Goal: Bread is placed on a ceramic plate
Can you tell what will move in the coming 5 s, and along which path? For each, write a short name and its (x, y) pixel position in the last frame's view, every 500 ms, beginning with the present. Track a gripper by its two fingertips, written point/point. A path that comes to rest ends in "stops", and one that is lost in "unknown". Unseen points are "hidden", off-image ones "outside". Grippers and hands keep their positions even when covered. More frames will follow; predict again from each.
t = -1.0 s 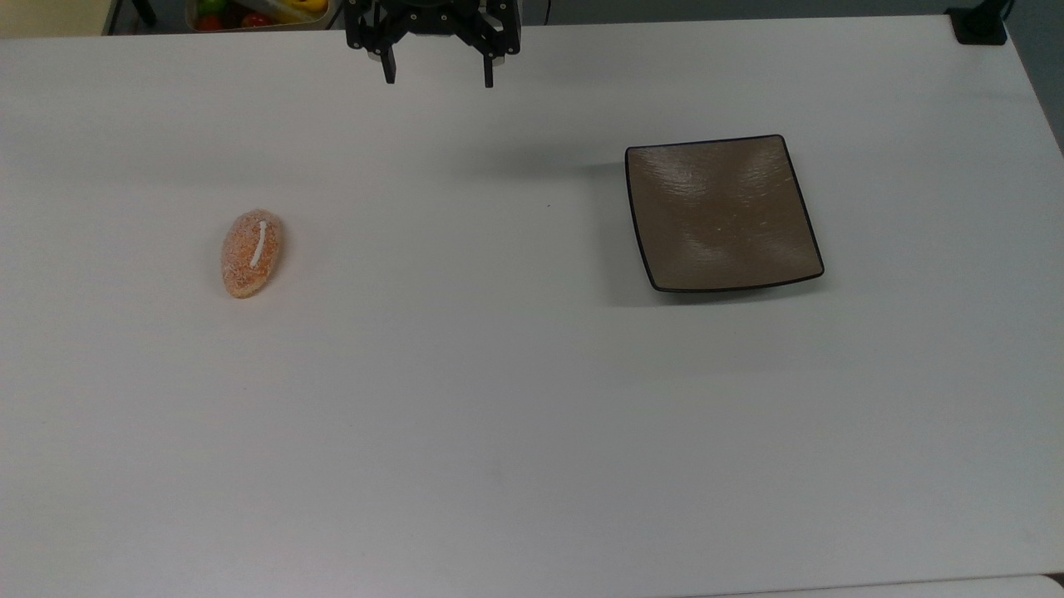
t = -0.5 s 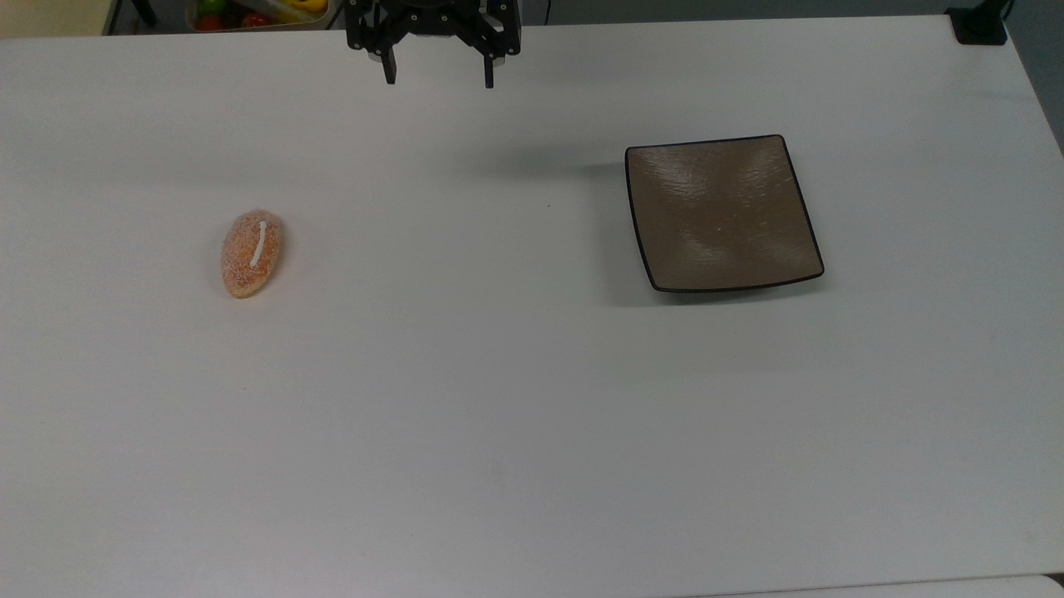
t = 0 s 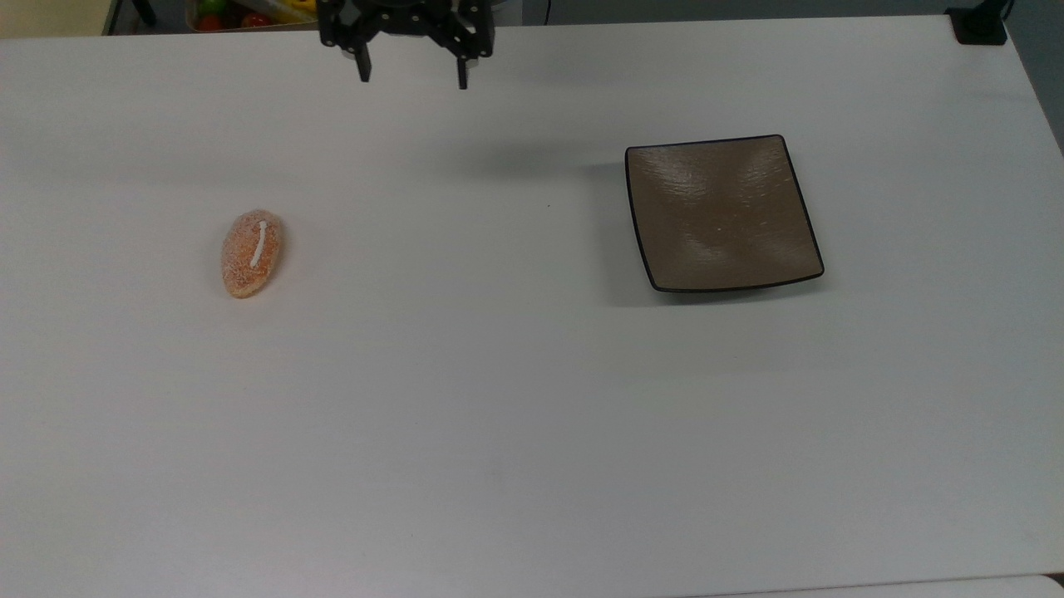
small oval bread roll: (253, 254) (253, 254) (253, 254) (253, 254) (253, 254) (253, 254) (254, 255) (272, 255) (319, 249) (474, 236) (615, 214)
gripper: (368, 75)/(457, 82) (277, 79)/(364, 90) (157, 89)/(248, 104) (141, 182)/(223, 198) (172, 211)/(250, 224) (215, 240)/(289, 250) (235, 252)/(277, 258) (237, 256)/(264, 260) (291, 248)/(321, 254) (458, 232)/(488, 237) (612, 210)/(642, 211)

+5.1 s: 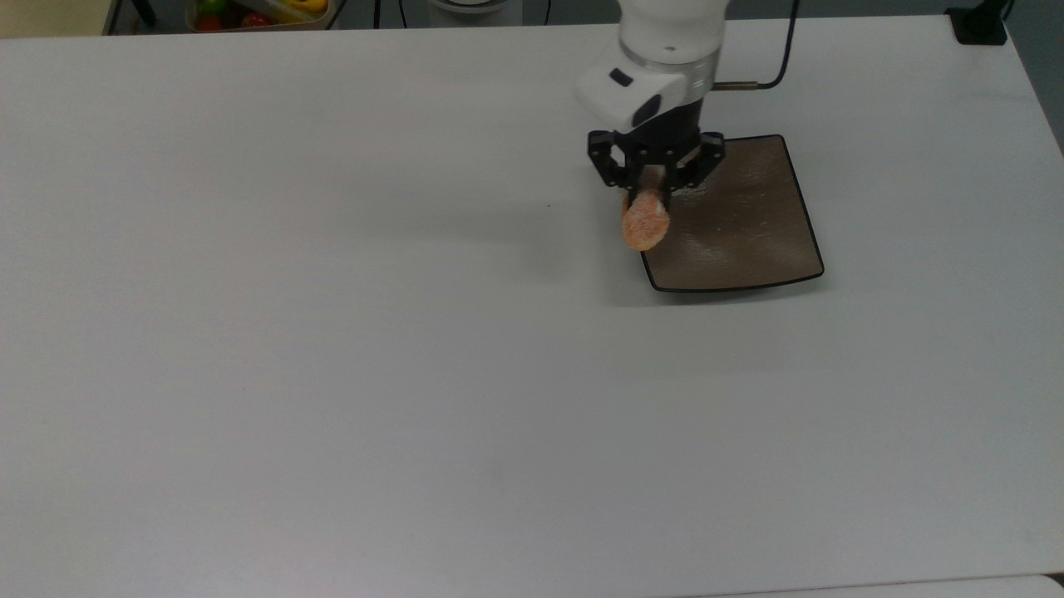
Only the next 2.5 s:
small oval bread roll: (648, 208) (685, 209) (695, 214) stops
gripper: (635, 205)/(665, 206) (679, 201)/(713, 201) (667, 211)/(737, 213) (661, 213)/(738, 218) (566, 142)/(645, 148) (462, 96)/(546, 105)

